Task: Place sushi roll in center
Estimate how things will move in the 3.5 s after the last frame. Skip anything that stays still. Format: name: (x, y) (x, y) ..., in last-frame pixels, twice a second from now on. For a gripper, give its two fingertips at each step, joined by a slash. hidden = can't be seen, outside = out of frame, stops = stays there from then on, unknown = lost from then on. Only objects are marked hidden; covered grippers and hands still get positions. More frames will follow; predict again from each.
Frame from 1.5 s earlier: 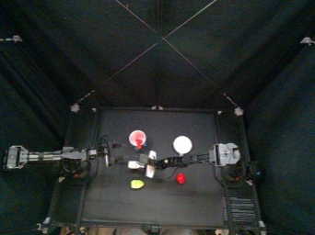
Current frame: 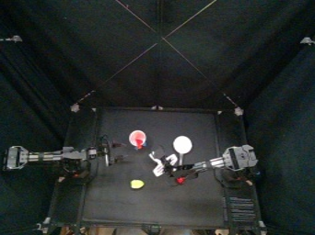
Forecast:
black and white sushi roll: (156, 154) (162, 154) (166, 156) (167, 159) stops
robot's right gripper: (155, 164)/(161, 158) (158, 161)/(166, 159) (159, 166)/(167, 166) (159, 166)/(167, 167) stops

